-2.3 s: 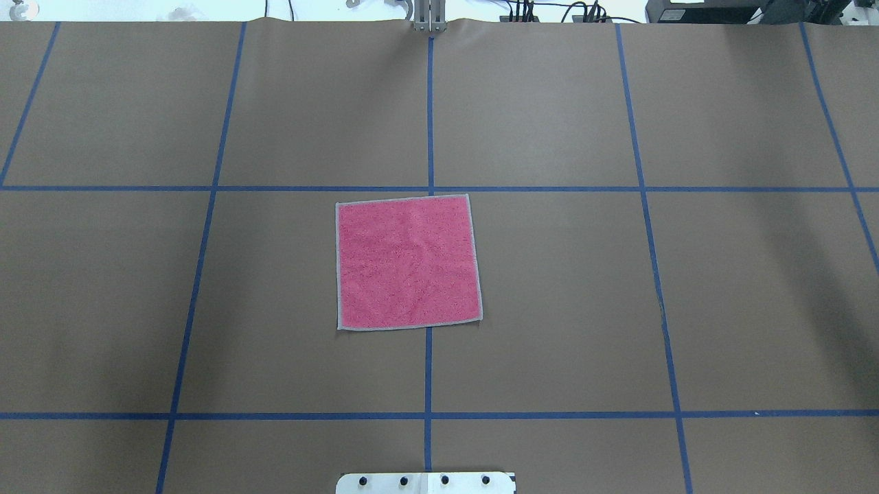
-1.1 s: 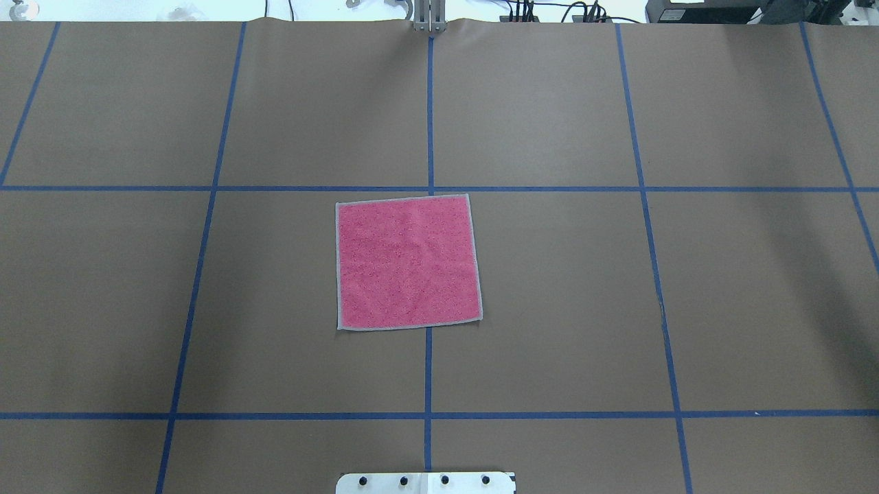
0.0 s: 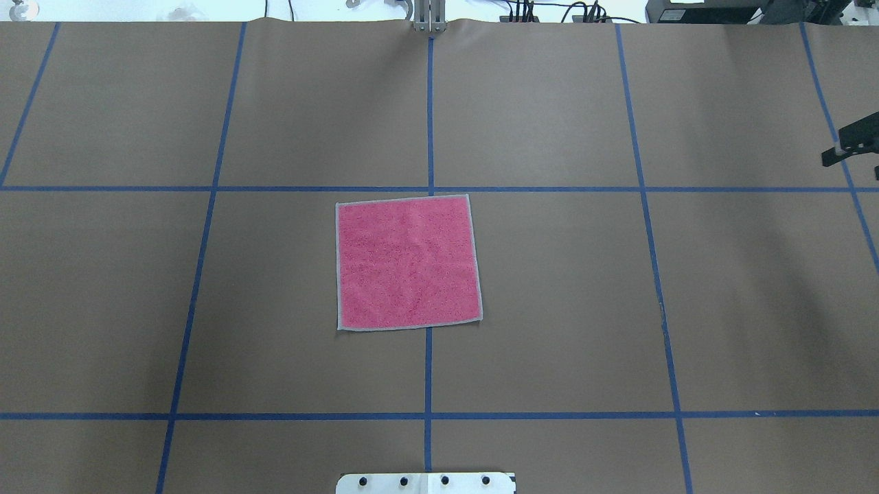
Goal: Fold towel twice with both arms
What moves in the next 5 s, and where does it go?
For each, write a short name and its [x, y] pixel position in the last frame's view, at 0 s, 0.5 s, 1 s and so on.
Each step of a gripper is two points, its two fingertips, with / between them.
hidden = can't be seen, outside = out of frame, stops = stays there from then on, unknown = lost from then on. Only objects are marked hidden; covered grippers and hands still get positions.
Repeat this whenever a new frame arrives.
robot's left gripper: outside [122, 236]/[171, 206] [218, 279]/[264, 246] [263, 300]/[309, 267] [281, 314]/[328, 283] [286, 315]/[334, 284] [286, 315]/[333, 284] [285, 315]/[333, 284] [284, 314]/[331, 283] [283, 316]/[330, 284] [295, 342]/[343, 310]
robot's right gripper: [801, 164]/[849, 179] [678, 205]/[725, 228] [571, 269]/[618, 295] [481, 293]/[526, 318] [456, 292]/[499, 319] [462, 295]/[501, 320] [466, 301]/[499, 323] [469, 307]/[492, 322] [470, 309]/[488, 322] [478, 316]/[478, 316] [475, 320]/[476, 320]

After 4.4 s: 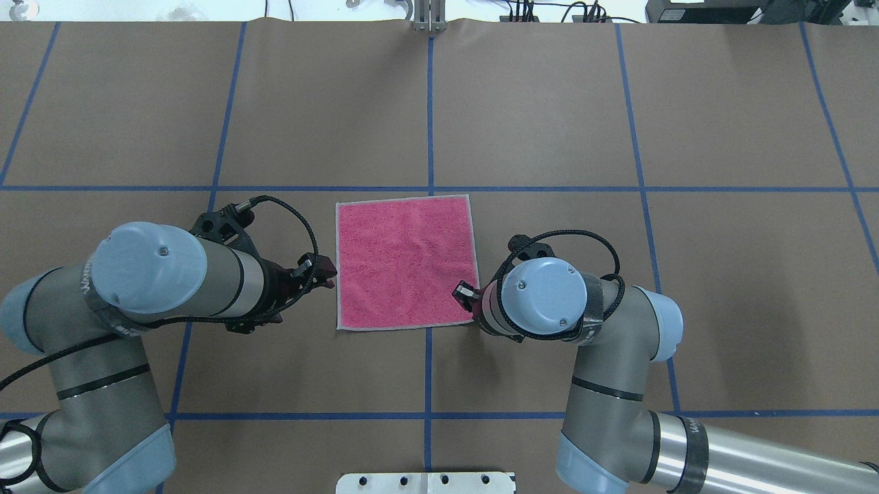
robot's left gripper: [283, 315]/[330, 283] [293, 340]/[340, 307] [308, 343]/[354, 312] [314, 336]/[358, 308] [325, 330]/[364, 305] [327, 325]/[363, 301] [324, 327]/[358, 304] [333, 325]/[355, 310] [330, 326]/[352, 312] [332, 326]/[351, 313] [337, 335]/[353, 324]

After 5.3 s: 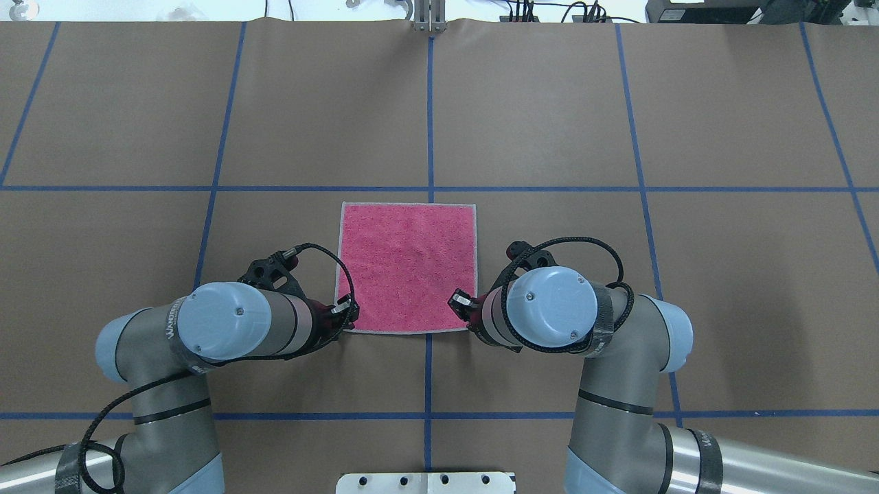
pink and grey towel: [408, 268] [410, 268] [412, 269] [415, 267] [419, 262] [422, 257] [421, 252] [420, 247] [419, 241] stops
robot's left gripper: [337, 336]/[352, 325] [336, 335]/[350, 325] [344, 328]/[344, 327] [351, 327]/[351, 327] [358, 323]/[359, 323] [359, 276]/[360, 276] [363, 243]/[363, 243] [367, 231]/[367, 231] [364, 228]/[364, 228] [354, 220]/[359, 216] [333, 223]/[363, 195]
robot's right gripper: [472, 325]/[472, 325] [473, 324]/[473, 324] [473, 324]/[474, 324] [483, 326]/[483, 327] [491, 308]/[491, 308] [492, 268]/[492, 268] [486, 246]/[486, 246] [485, 224]/[485, 224] [479, 215]/[479, 216] [476, 200]/[483, 207] [459, 160]/[493, 196]

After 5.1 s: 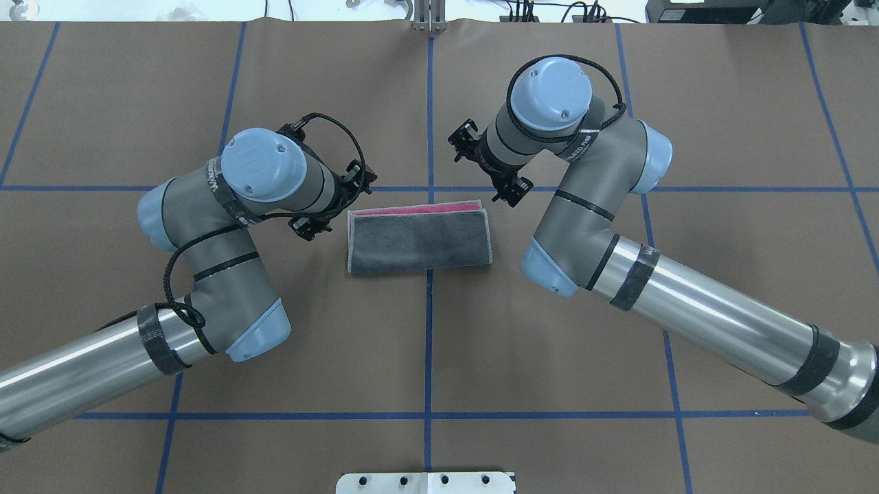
pink and grey towel: [419, 239] [419, 239] [419, 239] [419, 239] [419, 239] [418, 240] [417, 245] [414, 258] [409, 275] stops
robot's left gripper: [330, 226]/[366, 193] [333, 230]/[369, 196] [333, 229]/[370, 195] [332, 230]/[368, 195] [332, 231]/[368, 196] [331, 231]/[368, 197] [332, 231]/[368, 197] [332, 230]/[368, 196] [333, 230]/[369, 195] [332, 231]/[368, 197] [317, 246]/[354, 213]
robot's right gripper: [460, 161]/[495, 197] [471, 208]/[505, 244] [472, 240]/[502, 276] [471, 240]/[495, 271] [479, 247]/[491, 263] [485, 253]/[488, 258] [478, 273]/[480, 276] [451, 311]/[454, 315] [417, 339]/[422, 346] [420, 325]/[430, 340] [446, 247]/[471, 287]

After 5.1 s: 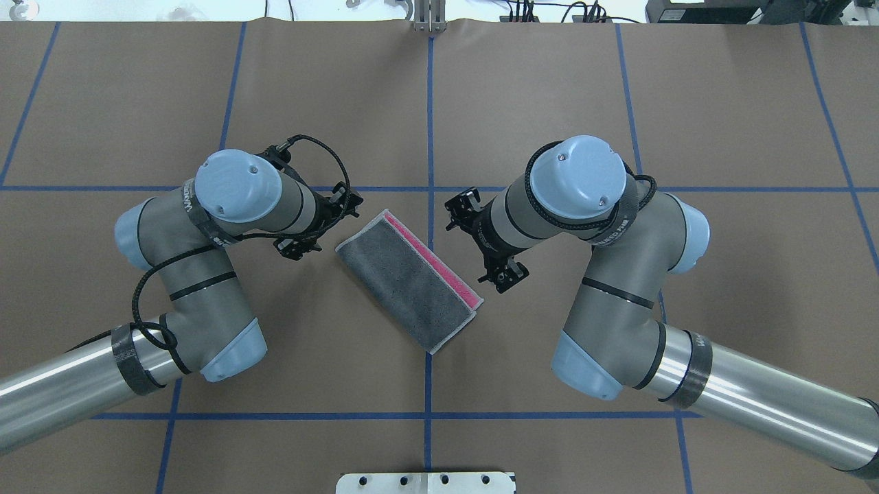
pink and grey towel: [408, 280] [408, 280] [408, 280] [416, 274] [419, 260] [418, 247] [416, 236] stops
robot's left gripper: [319, 247]/[355, 216] [339, 267]/[362, 248] [350, 266]/[358, 260] [362, 245]/[363, 244] [384, 214]/[384, 213] [400, 189]/[401, 189] [386, 187]/[414, 166] [348, 232]/[386, 201] [370, 279]/[401, 250] [373, 300]/[400, 276] [377, 304]/[401, 283]
robot's right gripper: [451, 232]/[480, 279] [460, 224]/[489, 270] [462, 224]/[491, 270] [462, 224]/[492, 270] [464, 222]/[493, 268] [468, 222]/[497, 268] [470, 220]/[498, 266] [470, 217]/[499, 263] [489, 202]/[520, 247] [500, 195]/[532, 238] [500, 197]/[533, 240]

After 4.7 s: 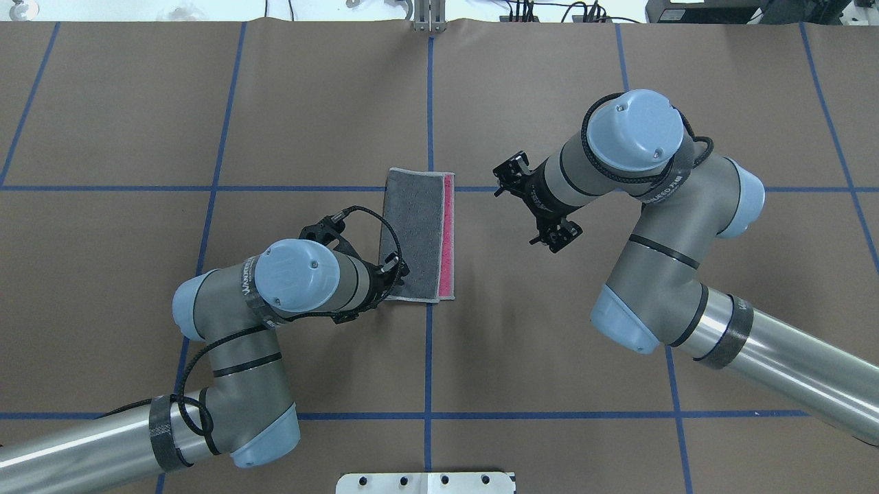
pink and grey towel: [416, 236] [416, 236] [419, 232] [424, 216] [428, 203] [432, 190] [435, 177] [439, 172] stops
robot's left gripper: [375, 303]/[401, 281] [382, 298]/[398, 285] [392, 276]/[393, 275] [403, 231]/[403, 230] [414, 189]/[415, 188] [427, 160]/[427, 159] [434, 145]/[434, 144] [443, 137]/[444, 136] [447, 131]/[447, 130] [445, 130]/[458, 116] [446, 125]/[479, 86]
robot's right gripper: [500, 196]/[533, 239] [500, 197]/[532, 241] [501, 198]/[533, 241] [502, 198]/[535, 241] [507, 199]/[540, 241] [510, 195]/[542, 238] [516, 193]/[548, 236] [523, 194]/[556, 235] stops

